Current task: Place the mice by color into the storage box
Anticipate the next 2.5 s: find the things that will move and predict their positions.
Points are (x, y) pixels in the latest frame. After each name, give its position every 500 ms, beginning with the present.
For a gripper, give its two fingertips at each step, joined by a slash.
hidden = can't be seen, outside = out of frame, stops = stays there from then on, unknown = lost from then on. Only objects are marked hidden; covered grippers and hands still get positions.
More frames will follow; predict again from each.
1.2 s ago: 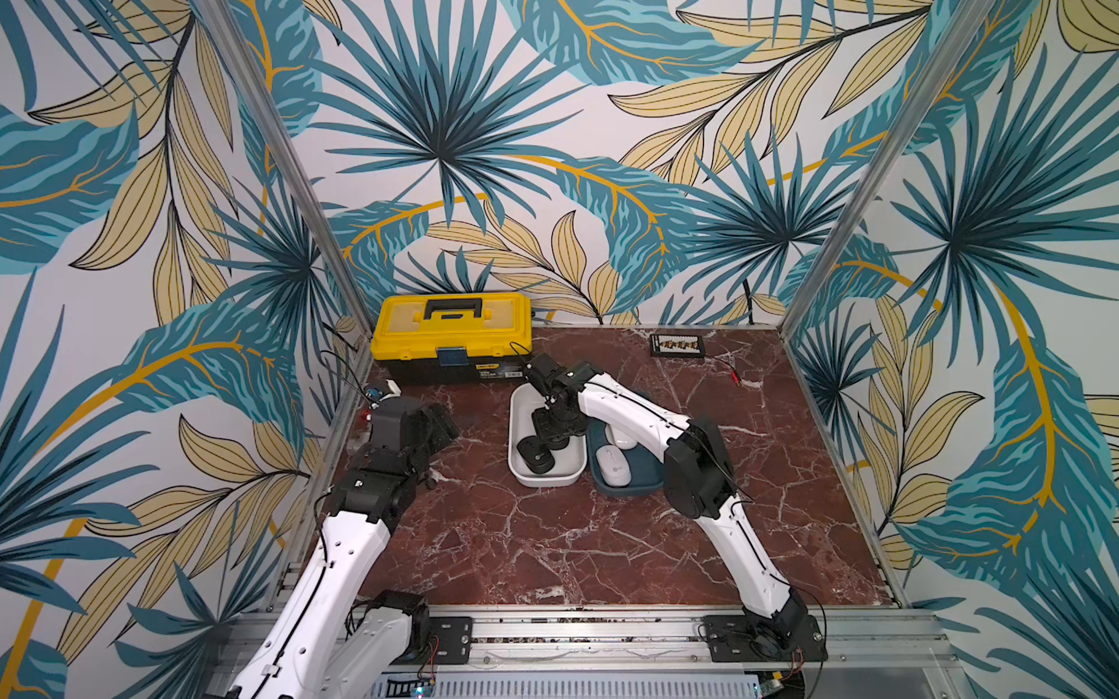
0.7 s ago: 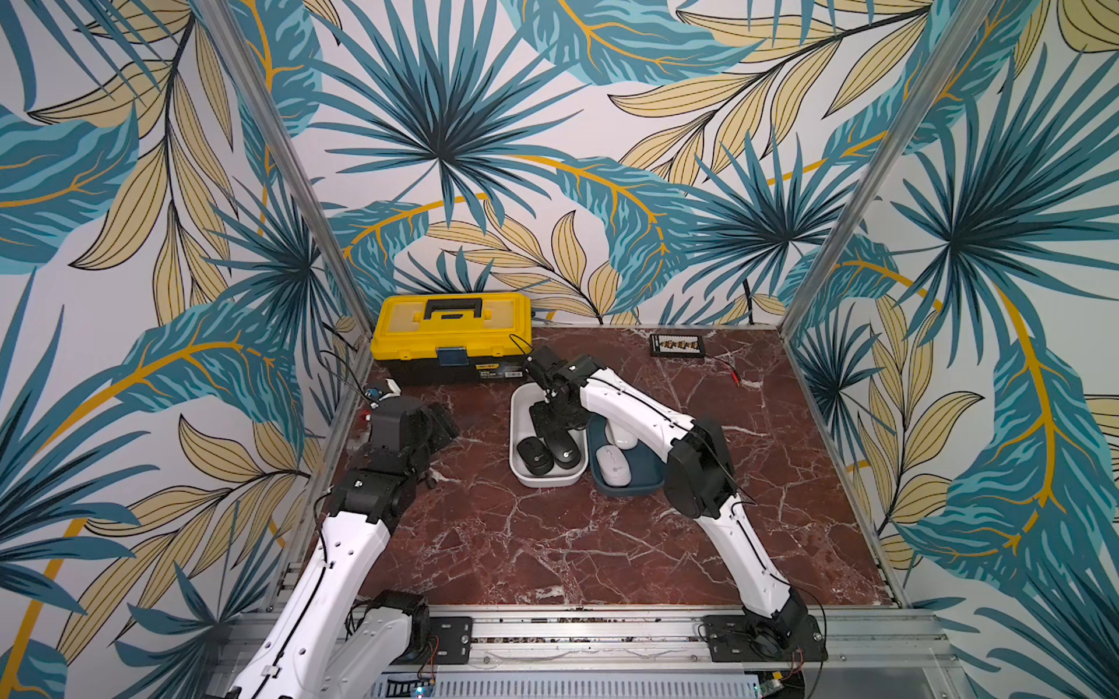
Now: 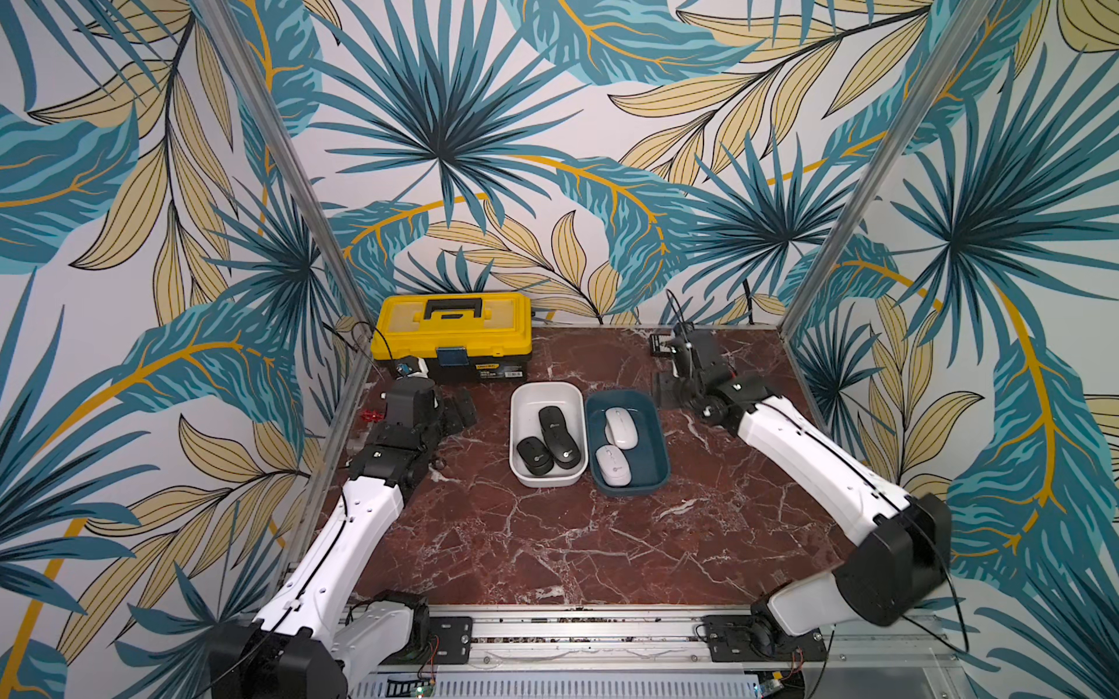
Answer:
robot's left gripper: (423, 408)/(467, 394) (429, 408)/(473, 403) (420, 400)/(463, 397) (417, 417)/(459, 416) stops
robot's right gripper: (654, 383)/(691, 381) (711, 398)/(750, 403) (723, 405)/(761, 413) (717, 409)/(756, 418) stops

